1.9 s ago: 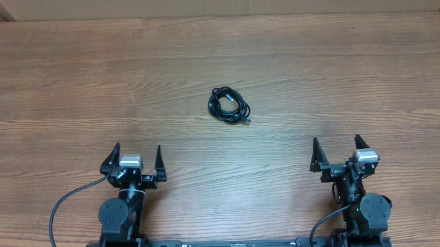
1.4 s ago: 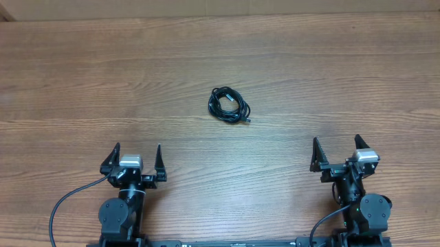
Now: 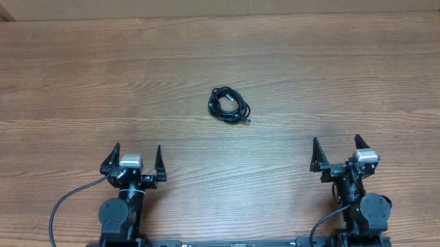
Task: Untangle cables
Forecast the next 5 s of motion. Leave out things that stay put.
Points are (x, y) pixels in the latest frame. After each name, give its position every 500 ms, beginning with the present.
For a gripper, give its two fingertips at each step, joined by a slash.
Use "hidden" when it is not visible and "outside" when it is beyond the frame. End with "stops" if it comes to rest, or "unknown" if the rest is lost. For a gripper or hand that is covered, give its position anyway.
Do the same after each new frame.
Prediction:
robot's left gripper: (121, 144)/(158, 145) (121, 144)/(158, 145) (121, 144)/(158, 145) (121, 144)/(158, 145) (121, 144)/(158, 145) (121, 144)/(158, 145) (121, 144)/(158, 145) (128, 143)/(164, 146) (117, 130)/(160, 144) (136, 98)/(175, 102) (188, 112)/(221, 111)

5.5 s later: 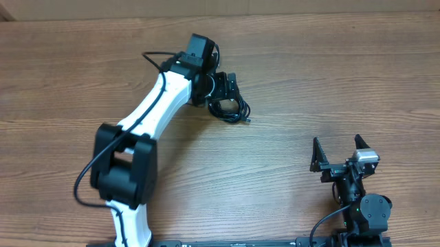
black cable with silver plug: (229, 106) (232, 106) (239, 103) (249, 97) (258, 95) (271, 97) (275, 97) (278, 97) (268, 105) (259, 113) (250, 120)
black cable: (229, 106) (232, 106) (239, 103) (249, 97) (258, 95) (271, 97) (275, 97) (278, 97) (264, 104) (251, 110) (240, 117)
black USB cable: (229, 106) (232, 106) (239, 103) (249, 97) (258, 95) (271, 97) (275, 97) (278, 97) (270, 105) (262, 112) (254, 118)
robot's left gripper: (212, 97)/(238, 92) (235, 105)/(247, 102) (243, 105)/(243, 105) (249, 75)/(249, 75) (254, 87)/(254, 87) (267, 97)/(267, 97) (271, 100)/(271, 100) (271, 100)/(271, 100) (243, 91)/(243, 91) (187, 102)/(187, 102) (180, 102)/(198, 92)
robot's right gripper: (317, 139)/(354, 136) (317, 139)/(354, 136) (317, 139)/(354, 136) (317, 139)/(354, 136) (299, 148)/(330, 135) (289, 176)/(307, 147) (294, 131)/(309, 125) (287, 108)/(289, 111) (281, 117)/(281, 117) (284, 115)/(284, 115) (269, 99)/(269, 99)

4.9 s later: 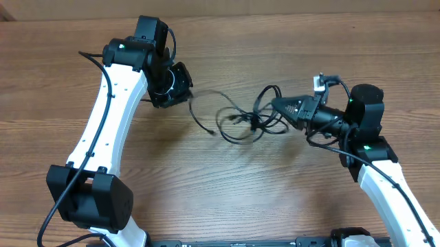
black cable with silver plug: (252, 119) (245, 124) (243, 128) (245, 130) (244, 128) (244, 128) (243, 128) (244, 128) (237, 123) (238, 121) (252, 124)
black cable: (241, 115) (237, 123) (237, 130) (240, 134) (238, 133) (239, 133) (238, 132) (240, 131) (227, 129) (226, 129) (241, 132)
black USB cable: (256, 117) (248, 122) (246, 126) (248, 128) (246, 126) (247, 126) (246, 126) (247, 126) (239, 121) (241, 119) (254, 122)
robot's left gripper: (186, 99)/(192, 95) (196, 98)/(221, 87) (208, 96)/(226, 88) (225, 103)/(241, 109) (236, 88)/(243, 93) (233, 91)/(240, 95) (235, 92)/(245, 103) (243, 91)/(244, 91) (228, 92)/(228, 92) (240, 90)/(240, 90) (246, 93)/(246, 93)
robot's right gripper: (272, 102)/(272, 102) (262, 101)/(262, 101) (245, 104)/(245, 104) (247, 99)/(247, 99) (241, 99)/(241, 99) (242, 98)/(242, 98) (249, 93)/(249, 93) (243, 96)/(243, 96) (269, 106)/(269, 107) (278, 110)/(282, 122) (275, 113)/(280, 120)

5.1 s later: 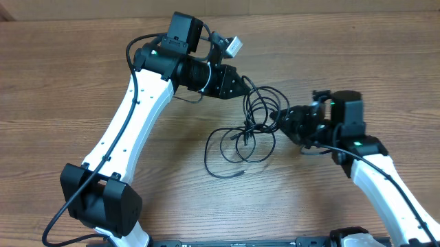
black cable with silver plug: (254, 125) (239, 116) (224, 107) (208, 99) (205, 102) (206, 106) (223, 114) stops
black cable: (244, 132) (250, 126) (256, 120) (261, 113) (252, 111) (246, 113) (255, 127) (251, 127) (249, 128) (241, 133) (237, 135)
black USB cable: (257, 123) (260, 117) (264, 112) (267, 106) (256, 107) (249, 110) (258, 123) (255, 123) (252, 125) (245, 131) (241, 133)
robot's left gripper: (250, 90)/(250, 90) (238, 97)/(238, 97) (181, 103)/(181, 103) (140, 105)/(140, 105) (120, 108)/(121, 108) (159, 100)/(159, 100) (182, 104)/(183, 104) (179, 103)/(179, 103) (177, 103)/(178, 103) (177, 103)/(177, 103) (172, 103)/(173, 103)
robot's right gripper: (271, 117)/(275, 123) (270, 132)/(270, 132) (297, 103)/(297, 103) (299, 92)/(299, 92) (301, 104)/(301, 106) (257, 106)/(266, 118) (233, 125)/(243, 133) (230, 135)/(240, 140) (226, 146)/(235, 152) (214, 143)/(214, 143) (219, 144)/(227, 150)

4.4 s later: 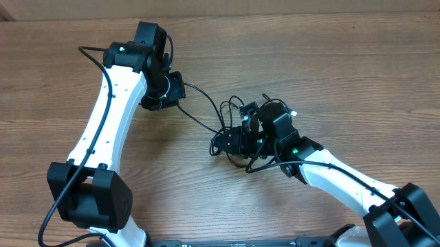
black cable with silver plug: (223, 117) (222, 117) (221, 117) (220, 117) (220, 117) (220, 118) (222, 119) (213, 116) (196, 115) (174, 116) (186, 117)
black cable: (242, 132) (238, 135) (234, 137) (231, 138) (232, 138) (232, 140) (235, 141) (237, 135) (248, 127) (273, 120) (277, 116)
black USB cable: (245, 130) (242, 132) (238, 134) (235, 136) (235, 136) (235, 137) (238, 138) (239, 133) (250, 126) (277, 116) (280, 111)
robot's left gripper: (177, 103)/(177, 103) (174, 103)/(174, 103) (170, 102)/(171, 102) (173, 103)/(173, 103) (173, 103)/(173, 103) (173, 103)/(173, 103) (178, 105)/(178, 105) (173, 107)/(174, 107) (143, 106)/(144, 106) (99, 116)/(99, 116) (144, 92)/(144, 92)
robot's right gripper: (214, 142)/(217, 143) (216, 142)/(222, 147) (214, 138)/(220, 144) (202, 145)/(210, 149) (208, 138)/(215, 143) (203, 141)/(212, 147) (204, 140)/(212, 145) (207, 140)/(207, 140) (249, 105)/(249, 105) (331, 102)/(331, 102) (329, 100)/(329, 100)

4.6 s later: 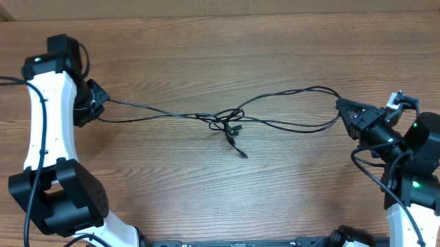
black cable with silver plug: (169, 117) (190, 117) (212, 118) (230, 119) (235, 121) (240, 123) (237, 132) (237, 132) (226, 132) (204, 121) (205, 92)
black cable: (278, 118) (276, 116) (274, 113) (273, 110) (275, 107) (277, 103) (273, 118) (273, 115) (262, 114) (246, 122) (258, 127)
black USB cable: (282, 114) (279, 111) (276, 108) (274, 104) (277, 100) (280, 96) (277, 106) (277, 106) (265, 105) (256, 115) (269, 123)
robot's left gripper: (97, 117)/(97, 117) (155, 89)/(157, 88) (167, 101)/(192, 93) (193, 99)/(217, 89) (217, 121)/(241, 110) (221, 119)/(244, 109) (225, 107)/(247, 96) (224, 125)/(242, 116) (228, 121)/(228, 121) (195, 100)/(195, 100) (164, 41)/(164, 41)
robot's right gripper: (338, 102)/(338, 102) (320, 101)/(320, 101) (277, 100)/(277, 100) (283, 92)/(283, 92) (280, 86)/(280, 86) (284, 77)/(284, 77) (284, 82)/(284, 82) (284, 81)/(284, 81) (278, 78)/(278, 78) (294, 101)/(294, 101) (319, 126)/(319, 126)

